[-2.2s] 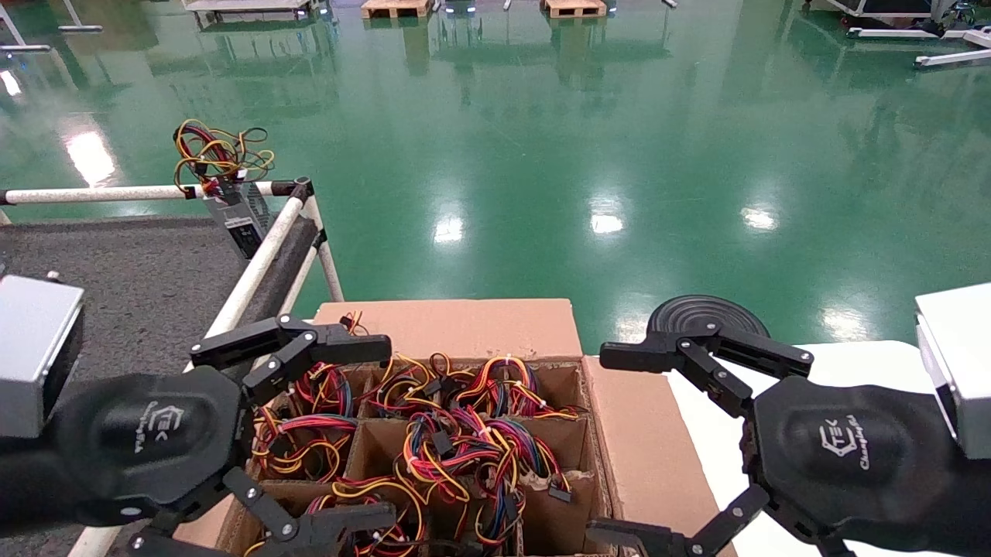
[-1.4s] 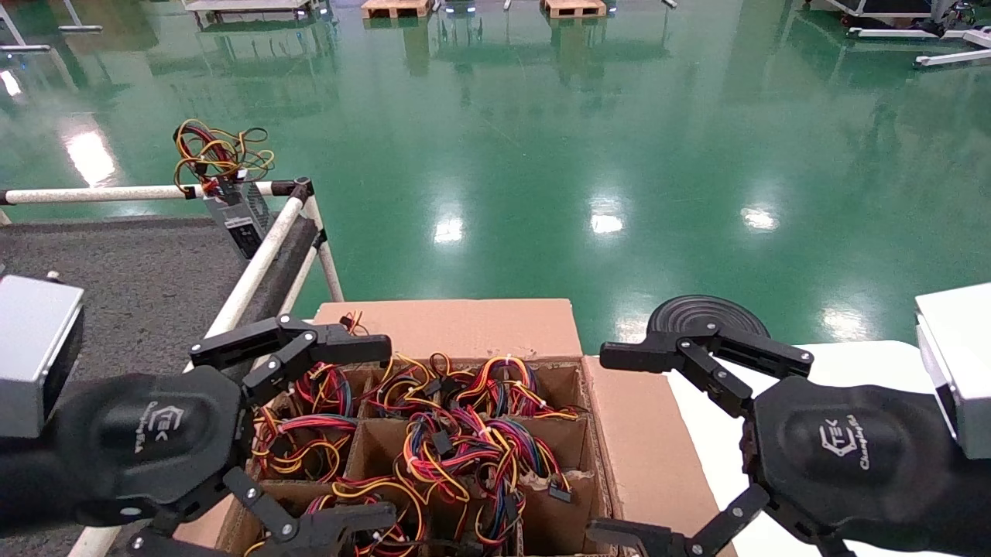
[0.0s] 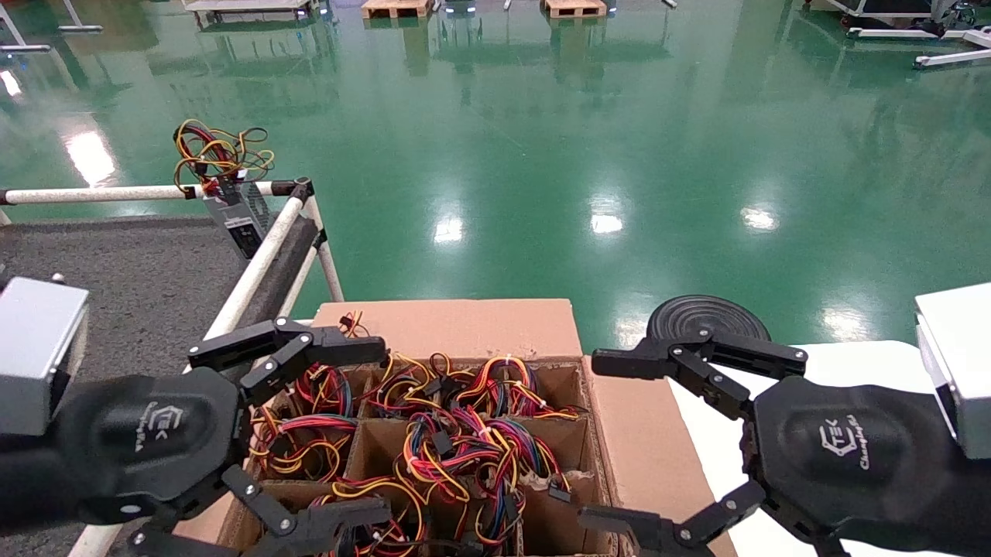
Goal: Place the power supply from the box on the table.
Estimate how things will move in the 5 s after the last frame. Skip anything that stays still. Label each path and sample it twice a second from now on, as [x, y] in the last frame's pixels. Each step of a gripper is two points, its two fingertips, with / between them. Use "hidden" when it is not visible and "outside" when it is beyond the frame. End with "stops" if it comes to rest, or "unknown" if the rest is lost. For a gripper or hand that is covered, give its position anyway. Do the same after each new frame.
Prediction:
robot's left gripper: [390, 503]/[386, 376] [391, 478]/[385, 373] [384, 452]/[378, 365] [382, 466]/[380, 381] [351, 505]/[360, 418] [323, 515]/[346, 430] [335, 491]/[360, 409] [354, 484]/[380, 402] [371, 483]/[396, 401] [384, 478]/[407, 398] [396, 460]/[414, 384]
robot's right gripper: [713, 555]/[710, 404] [697, 530]/[697, 418] [684, 495]/[685, 442] [681, 473]/[681, 461] stops

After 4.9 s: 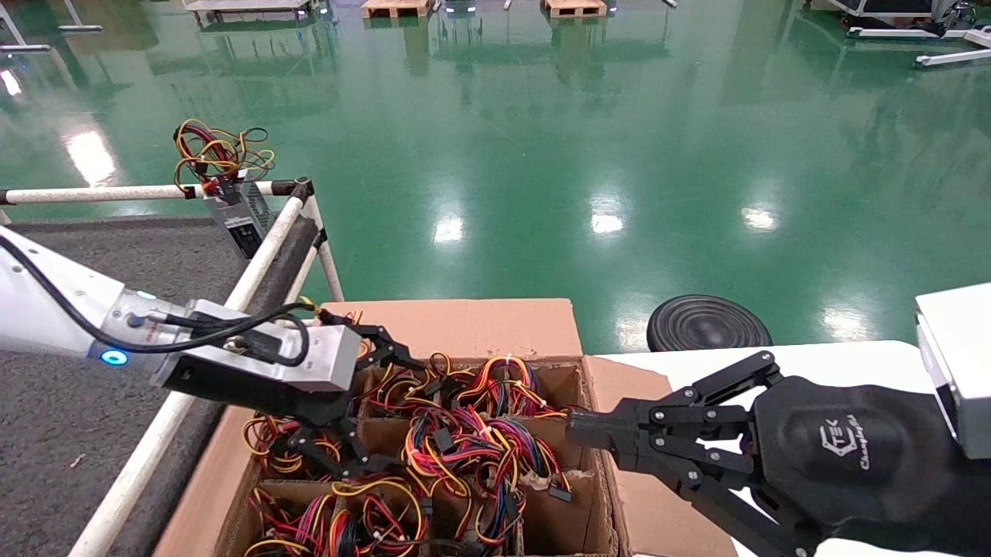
grey power supply with coloured cables: [455, 472] [455, 472] [455, 472] [455, 472] [455, 472] [455, 472] [457, 469] [457, 453] [450, 428] [441, 400] [429, 368]
robot's left gripper: [394, 464]/[412, 387] [406, 453]/[423, 379] [414, 456]/[431, 382] [419, 451]/[434, 390] [424, 440]/[432, 406] [427, 432]/[430, 422] [430, 412]/[431, 407] [425, 369]/[426, 364] [404, 314]/[405, 309] [377, 256]/[378, 251] [346, 198]/[347, 193]

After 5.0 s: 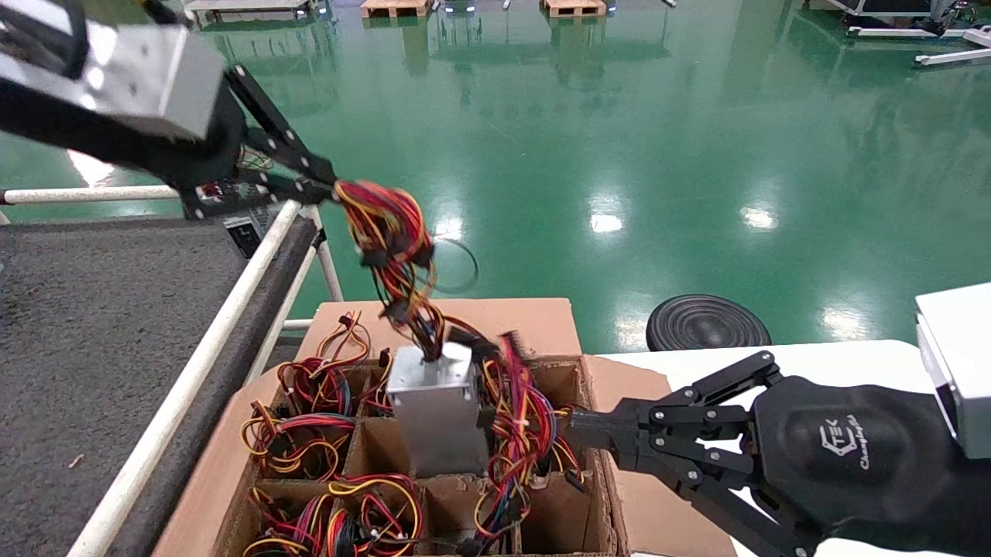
grey power supply with coloured cables: [429, 368] [345, 296] [307, 232] [245, 241] [147, 233] [59, 268] [15, 250] [8, 302] [50, 330] [86, 345] [95, 344]
robot's left gripper: [346, 198]/[347, 193] [295, 119]/[296, 114] [234, 63]/[235, 57] [146, 45]/[146, 39] [29, 68]/[28, 62] outside outside outside outside outside [3, 243]/[2, 239]

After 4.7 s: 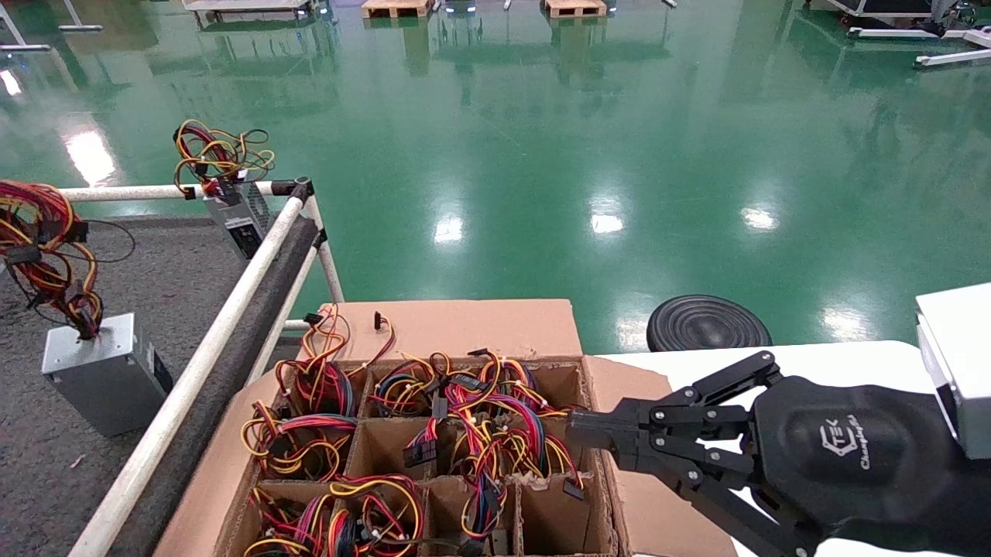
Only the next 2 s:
grey power supply with coloured cables: [93, 342] [96, 346] [98, 350] [102, 360] [105, 370]
robot's left gripper: outside [9, 251]/[8, 247] [19, 261]/[17, 257] [25, 277]/[22, 266] [26, 301]/[17, 265]

